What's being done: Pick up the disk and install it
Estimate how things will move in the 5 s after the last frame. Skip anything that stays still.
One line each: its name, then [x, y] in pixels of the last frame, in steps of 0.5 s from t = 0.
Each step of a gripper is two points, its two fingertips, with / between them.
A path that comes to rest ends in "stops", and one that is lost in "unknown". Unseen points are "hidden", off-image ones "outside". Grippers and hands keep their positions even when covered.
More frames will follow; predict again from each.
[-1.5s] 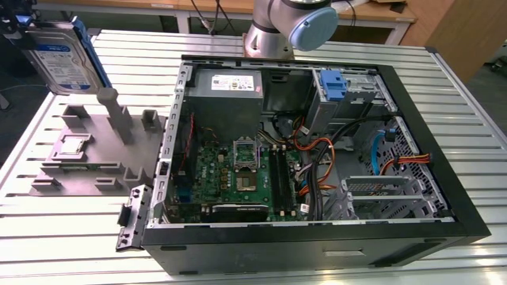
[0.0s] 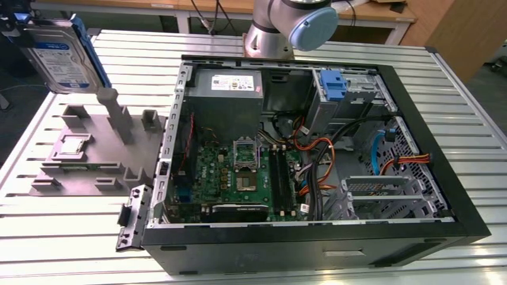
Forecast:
hard disk in blue caddy: [63, 55] [62, 54] [61, 52] [61, 52] [60, 51] [60, 51] [59, 49] [59, 48] stops
gripper: [37, 38]/[29, 49] [36, 37]/[29, 48] [35, 37]/[28, 47] [35, 36]/[28, 46] [35, 35]/[27, 46] [34, 35]/[27, 45] [34, 34]/[26, 44] [33, 32]/[25, 42] [31, 30]/[23, 40] stops

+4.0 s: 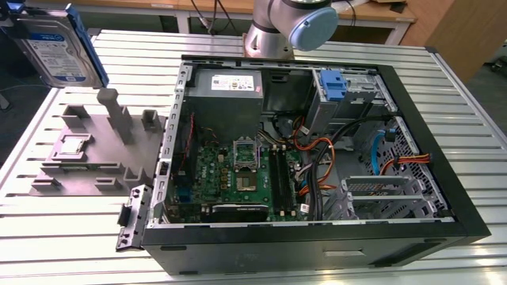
hard disk in blue caddy: [58, 46] [57, 45] [57, 45] [56, 44] [56, 44] [56, 43] [55, 41] [54, 40] [54, 40] [53, 38] [52, 36]
gripper: [31, 30]/[23, 40] [31, 29]/[23, 39] [30, 28]/[23, 39] [30, 28]/[22, 38] [30, 27]/[22, 38] [29, 27]/[21, 37] [28, 24]/[20, 34] [27, 23]/[19, 33] [27, 23]/[19, 33] [26, 21]/[18, 31] [24, 18]/[16, 28]

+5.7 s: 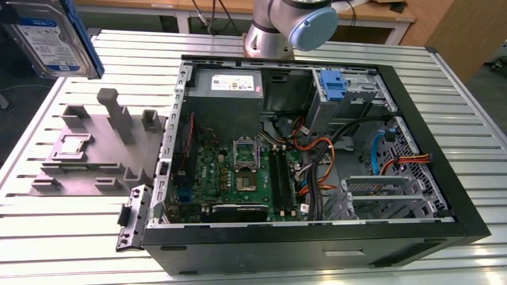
hard disk in blue caddy: [50, 33] [49, 31] [47, 29] [46, 26] [45, 24] [43, 22] [42, 21] [41, 19] [40, 17] stops
gripper: [22, 15]/[14, 25] [21, 13]/[12, 23] [19, 10]/[10, 20] [17, 8]/[8, 18] [16, 5]/[7, 15] [14, 3]/[5, 13] [13, 1]/[4, 11] outside/[3, 9] outside/[1, 7] outside outside

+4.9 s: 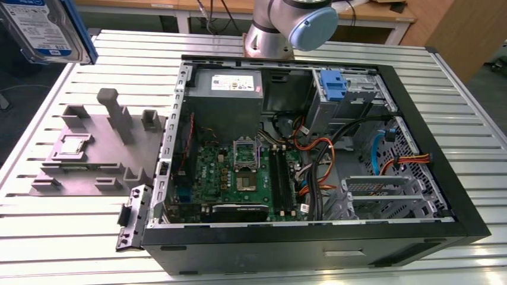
hard disk in blue caddy: [38, 14] [37, 13] [36, 11] [35, 9] [34, 8] [33, 6] [32, 5] [31, 3] [30, 2] stops

